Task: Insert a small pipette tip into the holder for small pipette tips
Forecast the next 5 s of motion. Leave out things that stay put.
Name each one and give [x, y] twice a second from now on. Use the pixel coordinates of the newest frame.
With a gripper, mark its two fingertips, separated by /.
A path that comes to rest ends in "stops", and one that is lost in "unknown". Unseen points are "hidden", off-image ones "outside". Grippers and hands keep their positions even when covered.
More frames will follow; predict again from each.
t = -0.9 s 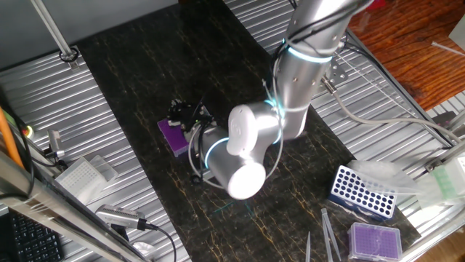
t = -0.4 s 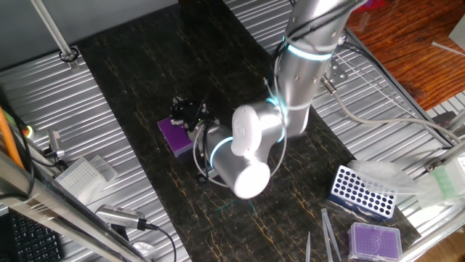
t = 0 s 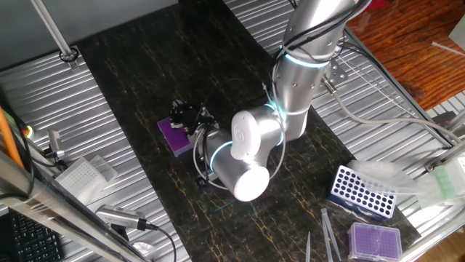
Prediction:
small clear pipette tip: [174, 105] [174, 108] [173, 109] [173, 110] [173, 111] [173, 112] [172, 113] [172, 114] [170, 115] stops
gripper: [175, 104]/[174, 104] [174, 108]/[174, 108] [174, 108]/[173, 109] [174, 108]/[173, 109] [173, 109]/[173, 109] [173, 113]/[172, 113] [173, 113]/[172, 113] [172, 114]/[171, 114] stops

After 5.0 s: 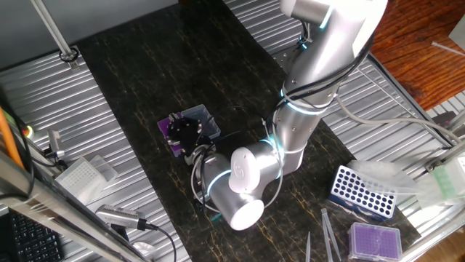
gripper: [171, 116]/[170, 117] [171, 118]/[170, 119] [171, 119]/[170, 119] [173, 118]/[168, 120] [178, 111]/[163, 118] [176, 110]/[166, 113] [172, 108]/[172, 108] [174, 108]/[174, 108] [175, 108]/[175, 108] stops

